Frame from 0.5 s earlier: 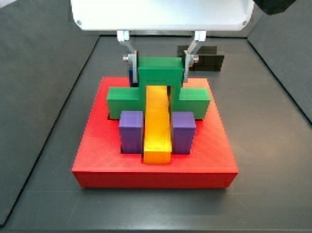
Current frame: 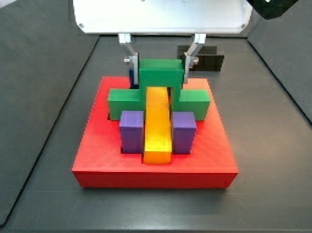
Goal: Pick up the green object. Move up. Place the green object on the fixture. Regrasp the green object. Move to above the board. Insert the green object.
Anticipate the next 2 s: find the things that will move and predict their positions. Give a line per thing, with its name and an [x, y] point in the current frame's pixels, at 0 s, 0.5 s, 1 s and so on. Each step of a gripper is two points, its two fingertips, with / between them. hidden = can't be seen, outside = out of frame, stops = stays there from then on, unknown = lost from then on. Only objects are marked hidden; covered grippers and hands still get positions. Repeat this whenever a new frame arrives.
gripper: [173, 79]/[148, 80] [171, 77]/[147, 77] [171, 81]/[146, 81] [168, 79]/[144, 79] [166, 80]/[142, 80]

